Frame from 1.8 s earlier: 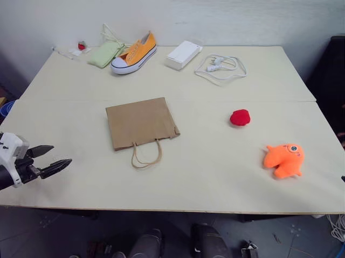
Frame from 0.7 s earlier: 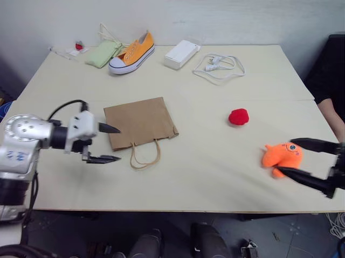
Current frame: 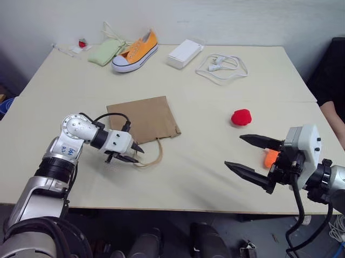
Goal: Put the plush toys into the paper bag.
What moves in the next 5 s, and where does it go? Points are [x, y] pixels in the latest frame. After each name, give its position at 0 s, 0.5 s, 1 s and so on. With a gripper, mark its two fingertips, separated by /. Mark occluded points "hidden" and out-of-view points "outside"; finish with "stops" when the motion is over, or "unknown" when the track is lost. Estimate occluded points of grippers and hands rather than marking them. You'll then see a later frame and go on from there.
brown paper bag: [142, 124] [144, 123] [157, 134] [164, 139] [166, 140] [162, 134] [168, 125] [173, 122] [169, 125] [164, 127] [168, 122]
red plush toy: [240, 118] [240, 118] [239, 116] [237, 115] [235, 114] [231, 113] stops
orange one-eyed plush toy: [284, 160] [284, 160] [284, 159] [282, 156] [280, 155] [276, 153] stops
left gripper: [144, 153]/[139, 162] [157, 139]/[157, 141] [174, 119]/[174, 121] [188, 108]/[188, 110] [198, 114]/[198, 117] [202, 118]/[202, 121] [199, 116]/[199, 118] [192, 111]/[191, 114] [185, 94]/[185, 96] [179, 76]/[179, 79] [179, 77]/[179, 80]
right gripper: [239, 137]/[224, 162] [229, 136]/[216, 162] [188, 131]/[185, 138] [173, 140]/[172, 143] [165, 149]/[164, 153] [157, 144]/[156, 153] [151, 128]/[150, 141] [150, 122]/[150, 133] [154, 126]/[154, 133] [158, 130]/[157, 134] [183, 119]/[181, 121]

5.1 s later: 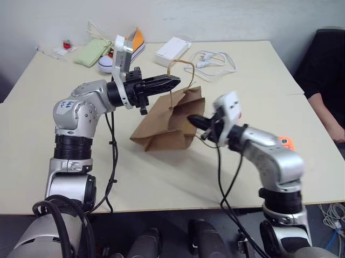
brown paper bag: [169, 120] [168, 126] [169, 124] [169, 124] [169, 126] [171, 126] [173, 126] [173, 126] [172, 126] [159, 121] [153, 128]
red plush toy: [229, 112] [229, 112] [229, 112] [219, 105] [180, 122] [172, 127] [171, 127] [171, 127] [171, 127] hidden hidden
orange one-eyed plush toy: [275, 153] [273, 152] [275, 153] [275, 153] [275, 153] [279, 155] [280, 155] [274, 147] [195, 123] [177, 111] [170, 116]
left gripper: [180, 78]/[180, 81] [180, 85]/[180, 88] [179, 87]/[179, 89] [177, 87]/[177, 89] [185, 89]/[185, 91] [184, 88]/[184, 90] [183, 85]/[183, 87] [182, 85]/[182, 87] [182, 86]/[182, 88] [184, 90]/[184, 92] [180, 88]/[180, 90]
right gripper: [189, 116]/[187, 118] [245, 110]/[233, 113] [231, 109]/[218, 112] [217, 103]/[211, 109] [178, 118]/[173, 124] [200, 111]/[185, 122] [272, 142]/[264, 147] [273, 153]/[270, 155] [201, 131]/[198, 134] [175, 110]/[172, 112] [175, 117]/[173, 121]

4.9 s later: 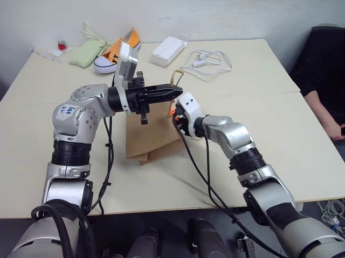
brown paper bag: [154, 128] [152, 128] [149, 129] [143, 131] [138, 135] [137, 139] [148, 130] [150, 128] [149, 128] [187, 113] [192, 111]
orange one-eyed plush toy: [169, 115] [177, 122] [177, 125] [170, 125] hidden hidden [161, 128] [161, 127] [160, 127] [183, 116] [190, 113]
left gripper: [183, 89]/[183, 91] [169, 84]/[169, 86] [164, 84]/[164, 87] [165, 88]/[165, 90] [172, 90]/[172, 93] [183, 93]/[183, 96] [167, 88]/[167, 90] [162, 84]/[162, 87] [162, 82]/[162, 84] [163, 69]/[163, 72] [152, 84]/[157, 92]
right gripper: [168, 117]/[166, 120] [207, 119]/[203, 122] [217, 114]/[204, 120] [190, 118]/[179, 124] [163, 125]/[160, 128] [147, 128]/[144, 132] [192, 120]/[183, 126] [200, 131]/[193, 133] [192, 137]/[190, 138] [232, 78]/[231, 80] [235, 89]/[220, 100]

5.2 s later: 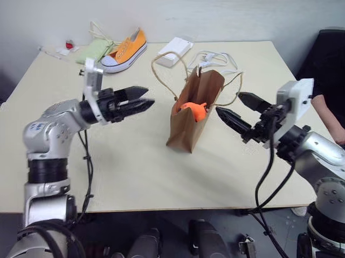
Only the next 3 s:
brown paper bag: [194, 110] [201, 109] [199, 108] [202, 105] [205, 106] [210, 118] [215, 131]
orange one-eyed plush toy: [192, 112] [198, 112] [196, 110] [198, 107] [199, 106] hidden hidden
left gripper: [148, 89]/[155, 101] [168, 118]/[178, 137] [178, 114]/[189, 133] [183, 110]/[196, 127] [182, 108]/[191, 119] [164, 114]/[169, 129] [145, 121]/[146, 138]
right gripper: [237, 94]/[216, 108] [213, 134]/[203, 145] [201, 130]/[198, 131] [197, 128]/[194, 129] [202, 129]/[198, 132] [240, 135]/[233, 146] [279, 141]/[268, 160]

